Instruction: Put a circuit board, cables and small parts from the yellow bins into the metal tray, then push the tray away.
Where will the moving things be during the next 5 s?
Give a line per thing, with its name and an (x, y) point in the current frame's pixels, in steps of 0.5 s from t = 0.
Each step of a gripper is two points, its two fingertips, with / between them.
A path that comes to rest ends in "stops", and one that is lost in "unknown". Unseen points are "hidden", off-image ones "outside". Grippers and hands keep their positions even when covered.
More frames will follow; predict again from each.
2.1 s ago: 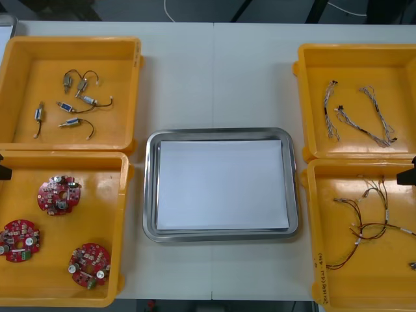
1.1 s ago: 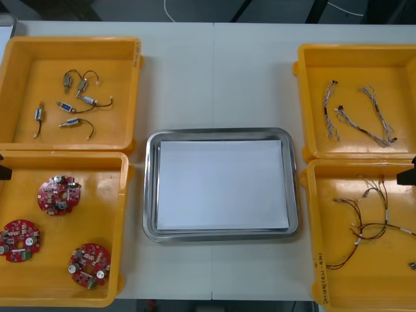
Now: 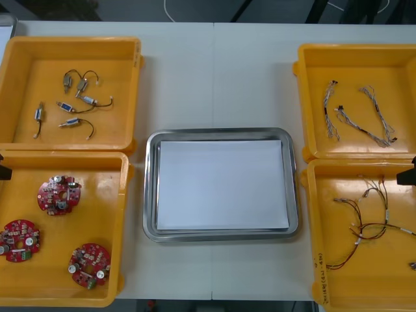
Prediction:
robot's left gripper: (7, 176)/outside (7, 176)/outside (7, 176)/outside (7, 176)/outside (10, 181)/outside (14, 189)/outside (18, 205)/outside (31, 222)/(7, 224) (38, 236)/(15, 238) (45, 238)/(24, 240) (47, 242)/(26, 244)
robot's right gripper: (397, 181)/outside (397, 181)/outside (397, 181)/outside (397, 180)/outside (398, 180)/outside (410, 183)/outside outside outside outside outside (414, 241)/outside

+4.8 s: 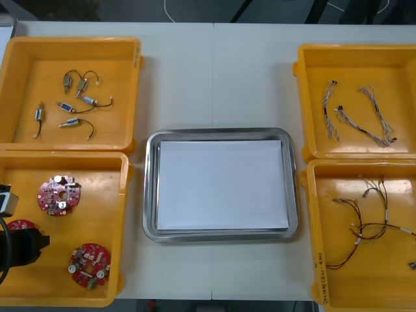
round red circuit board: (19, 240) (19, 240) (21, 240) (22, 238) (19, 228) (39, 200) (72, 189) (116, 189) (159, 190) (177, 194) (179, 200)
red and black cable: (395, 235) (395, 235) (395, 235) (396, 233) (399, 222) (404, 205) (406, 185) (405, 163) (405, 141) (404, 136) (404, 142)
robot's left gripper: (47, 240)/(25, 243) (49, 242)/(28, 244) (41, 242)/(35, 242) (41, 241)/(35, 241) (29, 233)/(23, 233) (45, 214)/(38, 213) (94, 193)/(88, 191) (131, 195)/(126, 192) (180, 194)/(174, 192) (193, 208)/(187, 207) (193, 212)/(188, 211)
robot's right gripper: outside (401, 239)/outside (401, 241)/outside (399, 239)/(413, 227) (405, 230)/(405, 230) outside outside outside outside outside outside

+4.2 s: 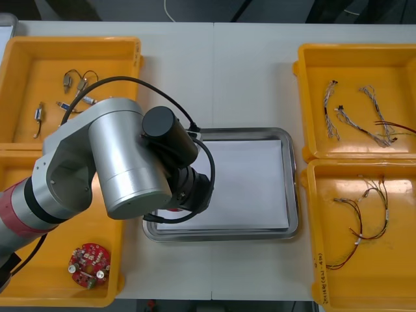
round red circuit board: (177, 190) (178, 196) (179, 203) (180, 208) stops
red and black cable: (404, 132) (404, 138) (403, 144) (403, 151) (401, 156) (388, 161) (348, 161) (297, 165) (270, 182) (263, 187) (256, 193)
robot's left gripper: (194, 198)/(188, 197) (192, 211)/(186, 210) (196, 214)/(190, 213) (204, 218)/(184, 213) (206, 208)/(185, 204) (177, 168)/(153, 168) (124, 125)/(101, 124) (69, 112)/(45, 115) (48, 117)/(24, 118) (48, 109)/(26, 111) (45, 109)/(24, 109)
robot's right gripper: outside outside outside outside outside (415, 176)/outside (360, 166)/(361, 165) (307, 164)/(308, 163) (284, 178)/(284, 178) (275, 190)/(275, 189) (260, 191)/(260, 190)

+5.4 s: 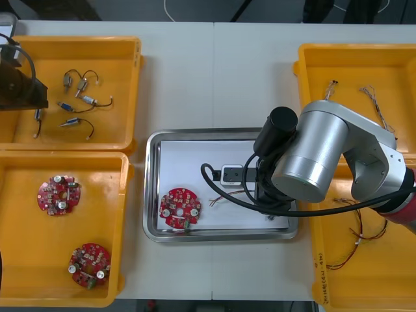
small solenoid with wire: (39, 118) (39, 118) (40, 116) (40, 112) (44, 105) (75, 103) (138, 124) (164, 148) (170, 163) (173, 165) (174, 164)
robot's left gripper: (46, 106)/(26, 108) (52, 117)/(32, 118) (48, 117)/(42, 118) (49, 119)/(43, 119) (46, 107)/(39, 107) (85, 102)/(78, 101) (145, 121)/(138, 120) (176, 144)/(170, 142) (178, 161)/(172, 159) (179, 162)/(172, 161) (185, 163)/(167, 158)
robot's right gripper: (262, 193)/(262, 192) (261, 207)/(261, 186) (269, 203)/(271, 181) (269, 162)/(275, 140) (307, 126)/(318, 104) (358, 98)/(376, 81) (391, 100)/(413, 89) (396, 100)/outside (392, 95)/(412, 90) (389, 92)/(407, 86) (383, 97)/(401, 92)

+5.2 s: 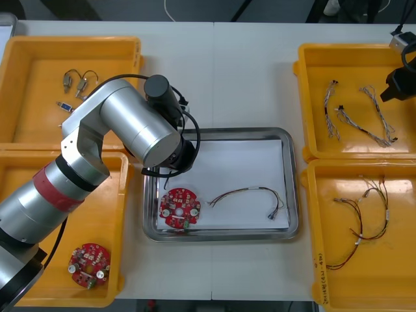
grey twisted cable: (380, 115) (380, 115) (380, 115) (380, 115) (381, 114) (385, 107) (399, 82) (380, 66) (336, 74) (279, 113) (252, 144)
robot's left gripper: (186, 163)/(167, 158) (177, 150)/(156, 146) (138, 127)/(116, 126) (91, 113)/(68, 114) (81, 95)/(59, 96) (78, 82)/(57, 84) (73, 79)/(52, 81) (71, 75)/(52, 77) (71, 78)/(52, 79) (71, 82)/(52, 83) (72, 83)/(59, 84)
robot's right gripper: (381, 101)/(400, 95) (379, 104)/(397, 99) (376, 112)/(394, 108) (369, 117)/(386, 114) (376, 117)/(377, 117) (381, 108)/(381, 108) (402, 88)/(402, 88) (391, 64)/(391, 64) (341, 77)/(341, 76) (280, 108)/(280, 107) (262, 146)/(262, 145)

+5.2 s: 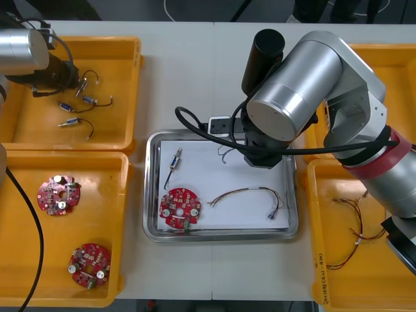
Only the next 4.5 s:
grey twisted cable: (249, 151) (241, 155) stops
small solenoid with wire: (69, 80) (69, 80) (68, 76) (62, 75) (74, 80) (108, 89) hidden hidden hidden (194, 164)
robot's left gripper: (70, 84)/(65, 84) (71, 84)/(66, 84) (70, 81)/(65, 81) (59, 77)/(53, 77) (73, 84)/(66, 85) (101, 89)/(94, 89) (157, 117)/(151, 118) (188, 144)/(182, 143) (195, 157)/(190, 157) (199, 161)/(186, 160)
robot's right gripper: (254, 148)/(254, 148) (242, 154)/(242, 154) (243, 166)/(245, 147) (258, 167)/(259, 147) (274, 118)/(281, 96) (334, 116)/(350, 97) (371, 135)/(395, 127) (400, 165)/outside (403, 180)/outside (403, 181)/outside

